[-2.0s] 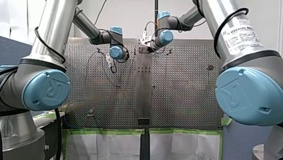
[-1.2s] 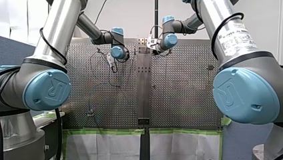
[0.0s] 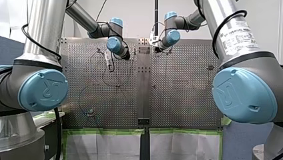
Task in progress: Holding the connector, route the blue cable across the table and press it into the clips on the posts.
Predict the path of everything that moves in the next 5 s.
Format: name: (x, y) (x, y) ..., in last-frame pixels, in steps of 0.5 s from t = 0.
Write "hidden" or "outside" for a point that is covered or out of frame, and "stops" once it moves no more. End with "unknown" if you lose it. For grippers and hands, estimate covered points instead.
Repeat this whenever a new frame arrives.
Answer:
robot's left gripper: (128, 55) (129, 46) (138, 45) (143, 45) (144, 47) (146, 49) (145, 48) (145, 49) (146, 56) (145, 63) (145, 70)
robot's right gripper: (156, 50) (159, 51) (160, 51) (161, 51) (161, 51) (161, 51) (161, 51) (161, 51) (160, 56) (162, 65) (165, 75)

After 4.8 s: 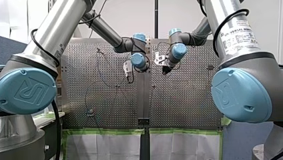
blue cable with connector: (118, 80) (119, 80) (120, 80) (121, 80) (123, 80) (124, 80) stops
robot's left gripper: (145, 66) (144, 79) (144, 90) (148, 85) (148, 89) (147, 87) (148, 85) (147, 88) (147, 86) (146, 89) (149, 84)
robot's right gripper: (164, 71) (165, 78) (165, 80) (166, 83) (169, 84) (173, 83) (177, 83) (179, 85) (182, 83) stops

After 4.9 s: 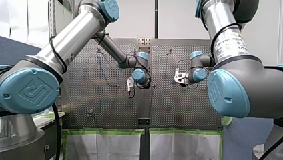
robot's left gripper: (148, 84) (149, 86) (156, 80) (167, 87) (169, 85) (165, 87) (167, 83) (167, 84) (166, 84) (166, 78) (167, 65)
robot's right gripper: (181, 83) (180, 84) (181, 86) (182, 84) (183, 84) (183, 84) (183, 84) (183, 84) (183, 84) (183, 74) (183, 62)

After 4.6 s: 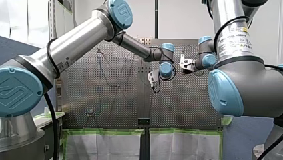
robot's left gripper: (167, 75) (167, 63) (166, 55) (166, 53) (163, 54) (163, 55) (164, 57) (165, 57) (166, 50) (163, 41) (159, 33)
robot's right gripper: (183, 71) (183, 60) (183, 52) (183, 48) stops

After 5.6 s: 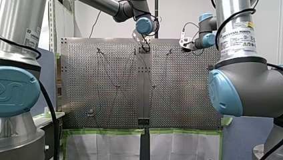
robot's left gripper: (154, 25) (155, 45) (155, 60) (153, 66) (149, 72) (144, 77) (138, 84) (135, 88) stops

